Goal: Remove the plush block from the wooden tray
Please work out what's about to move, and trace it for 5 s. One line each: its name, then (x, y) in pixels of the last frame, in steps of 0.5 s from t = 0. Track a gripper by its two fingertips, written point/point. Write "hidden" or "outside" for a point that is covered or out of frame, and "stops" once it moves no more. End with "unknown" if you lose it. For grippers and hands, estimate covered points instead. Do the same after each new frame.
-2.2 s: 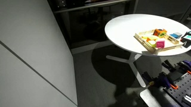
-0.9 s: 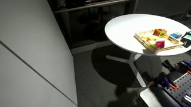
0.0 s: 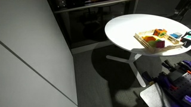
gripper: (182, 17)/(175, 18) (174, 21)/(167, 23) (176, 23)/(167, 25) (176, 24)/(167, 27) (176, 24)/(167, 26) (175, 22)/(166, 25) (171, 24)/(162, 27) (167, 27)/(158, 30) (163, 29)/(156, 32) (161, 30)/(158, 31) (161, 29)/(160, 29)

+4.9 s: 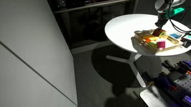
orange multicoloured plush block: (159, 33) (160, 29) (156, 22) (148, 23) (141, 24) (134, 26) (133, 30) (133, 34) (132, 37) stops
gripper: (160, 30)/(160, 30) (162, 26)/(161, 26) (157, 19)/(157, 19) (149, 16)/(148, 16) (140, 19)/(140, 20) (135, 23)/(135, 23) (134, 27)/(134, 27) (135, 31)/(135, 31) (138, 26)/(135, 29) (143, 22)/(137, 26) (150, 19)/(143, 23)

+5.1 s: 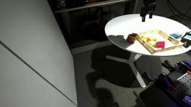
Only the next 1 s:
gripper: (151, 18)/(144, 22) (153, 14)/(146, 18) (153, 12)/(145, 15)

